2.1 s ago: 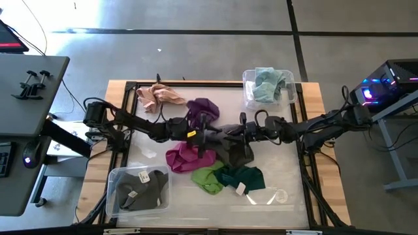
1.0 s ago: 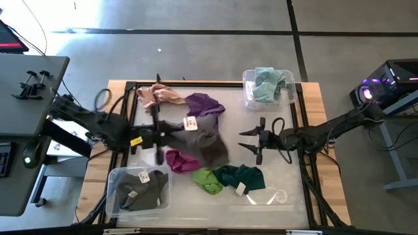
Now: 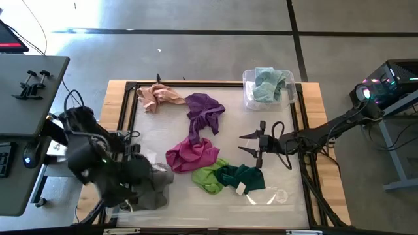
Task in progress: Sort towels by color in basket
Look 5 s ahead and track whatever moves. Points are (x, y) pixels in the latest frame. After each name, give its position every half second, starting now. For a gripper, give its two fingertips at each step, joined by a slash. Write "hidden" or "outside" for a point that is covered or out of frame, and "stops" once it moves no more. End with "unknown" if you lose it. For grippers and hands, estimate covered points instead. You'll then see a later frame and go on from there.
clear plastic basket: (138, 191) (138, 191) (138, 191) (138, 191) (138, 188) (138, 182) stops
robot's left gripper: (151, 177)/(151, 178) (145, 183)/(145, 183) (146, 177)/(147, 182) (138, 183)/(140, 187) (149, 196)/(150, 198) (146, 190)/(147, 192) (135, 193)/(138, 197) (166, 161)/(166, 168) (208, 151)/(207, 161) (198, 120)/(203, 127) (181, 124)/(186, 131)
robot's right gripper: (238, 147)/(239, 138) (238, 147)/(239, 138) (238, 147)/(239, 138) (238, 147)/(239, 138) (238, 147)/(239, 138) (238, 144)/(239, 135) (238, 144)/(239, 135) (238, 144)/(239, 136) (235, 152)/(235, 143) (218, 156)/(218, 143) (202, 161)/(201, 152)

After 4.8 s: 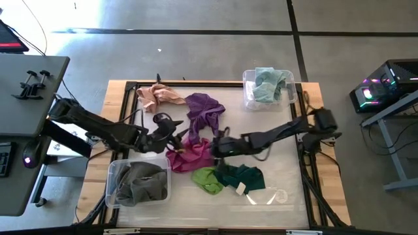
magenta towel: (193, 155) (191, 153) (208, 148) (214, 147) (219, 146) (220, 146) (211, 152) (174, 170) (139, 187) (137, 189) (133, 193)
lime green towel: (210, 176) (209, 173) (214, 170) (214, 170) (213, 170) (212, 170) stops
robot's left gripper: (183, 122)/(188, 128) (183, 129)/(188, 135) (181, 130)/(186, 137) (193, 136)/(197, 144) (219, 137)/(222, 147) (226, 141)/(227, 153) (220, 146)/(220, 147) (171, 166)/(171, 167) (147, 184)/(147, 185) (145, 184)/(146, 189) (134, 181)/(136, 186)
robot's right gripper: (206, 160)/(206, 149) (201, 153)/(201, 151) (222, 141)/(222, 140) (233, 139)/(233, 138) (226, 140)/(226, 139) (222, 148)/(222, 148) (228, 153)/(227, 145) (231, 155)/(230, 145) stops

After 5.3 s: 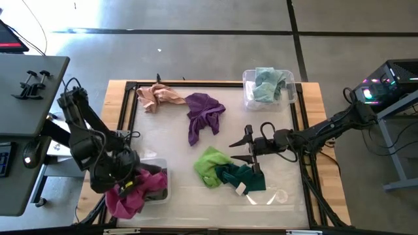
purple towel: (204, 115) (204, 115) (204, 115) (204, 115) (204, 115) (204, 115) (204, 115) (204, 115) (203, 115) (205, 124) (207, 133)
robot's left gripper: (144, 177)/(144, 183) (152, 184)/(151, 189) (148, 189)/(148, 191) (146, 188)/(147, 190) (146, 177)/(145, 180) (166, 142)/(168, 146) (194, 132)/(195, 134) (200, 127)/(201, 129) (194, 130)/(195, 132) (187, 130)/(188, 131) (190, 141)/(191, 142)
robot's right gripper: (231, 156)/(229, 147) (231, 156)/(229, 146) (231, 156)/(229, 147) (231, 156)/(229, 147) (231, 156)/(229, 147) (229, 143)/(230, 135) (226, 131)/(229, 121) (211, 129)/(214, 119) (208, 120)/(210, 112) (209, 120)/(211, 114) (212, 129)/(212, 129)

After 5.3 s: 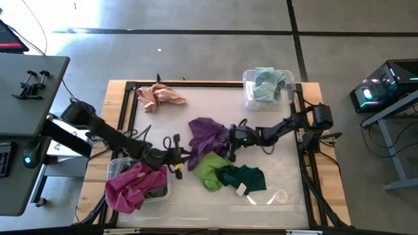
gray towel: (142, 180) (146, 179) (151, 177) (154, 176) (154, 176) (154, 176) hidden hidden hidden hidden (148, 179)
magenta towel: (134, 187) (139, 185) (143, 182) (147, 180) (147, 180) (147, 180) (147, 180) (147, 181) (147, 178) (143, 179) (138, 181)
purple towel: (208, 139) (208, 137) (207, 136) (207, 135) (209, 136) (202, 134) (172, 160) (157, 174) (153, 175) (147, 177) (140, 179)
clear plastic basket: (138, 180) (142, 178) (147, 176) (151, 174) (151, 174) (151, 174) (151, 174) (150, 174) (149, 173) (146, 174) (142, 176)
robot's left gripper: (198, 154)/(198, 154) (210, 144)/(211, 151) (204, 140)/(206, 152) (213, 131)/(213, 142) (215, 128)/(214, 137) (208, 128)/(208, 129) (181, 153)/(181, 153) (153, 168)/(153, 168) (158, 180)/(158, 181) (151, 182)/(152, 188) (139, 174)/(141, 179)
robot's right gripper: (217, 145)/(217, 144) (216, 142)/(216, 142) (215, 139)/(215, 139) (214, 132)/(214, 132) (213, 135)/(213, 135) (217, 139)/(216, 136) (222, 143)/(222, 138) stops

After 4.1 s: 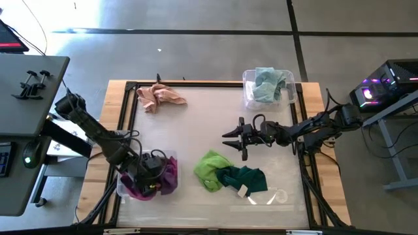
magenta towel: (147, 178) (142, 180) (138, 181) (138, 181) (138, 181) (137, 181) (135, 180) (133, 180) stops
purple towel: (152, 176) (146, 177) (140, 179) (140, 179) (140, 180) (138, 180) (135, 181) (133, 181) stops
clear plastic basket: (149, 173) (145, 175) (142, 176) (142, 176) (142, 176) (141, 177) stops
robot's left gripper: (157, 179)/(158, 182) (147, 181)/(148, 187) (137, 173)/(138, 178) (152, 168)/(152, 173) (144, 172)/(145, 175) (161, 171)/(160, 173) (152, 179)/(152, 179) (141, 176)/(141, 176) (162, 174)/(162, 174) (148, 175)/(148, 175) (186, 166)/(186, 166)
robot's right gripper: (222, 142)/(222, 137) (222, 143)/(222, 137) (222, 143)/(222, 138) (222, 143)/(222, 138) (222, 141)/(222, 136) (222, 141)/(222, 136) (222, 141)/(222, 136) (222, 141)/(222, 136) (222, 142)/(223, 137) (224, 146)/(223, 141) (239, 185)/(237, 179)

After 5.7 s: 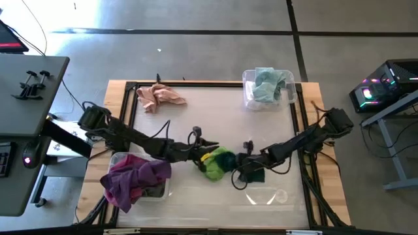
dark green towel: (242, 167) (236, 154) (228, 146) (220, 148) (209, 155) (180, 166) (156, 175) (151, 177) (150, 178) stops
lime green towel: (216, 164) (218, 159) (219, 155) stops
robot's left gripper: (219, 144)/(219, 146) (224, 151)/(224, 157) (233, 150)/(233, 158) (229, 144)/(230, 152) (226, 148)/(227, 151) (208, 149)/(208, 151) (156, 163)/(157, 166) (160, 171)/(160, 173) (161, 169)/(164, 176) (173, 161)/(173, 170) (192, 161)/(191, 171)
robot's right gripper: (237, 164)/(237, 163) (243, 146)/(243, 145) (226, 147)/(226, 146) (221, 153)/(221, 152) (230, 151)/(230, 148) (238, 156)/(238, 153) (231, 160)/(231, 156) (231, 161)/(231, 157) (231, 161)/(231, 158) (228, 167)/(227, 157) (220, 162)/(218, 152)

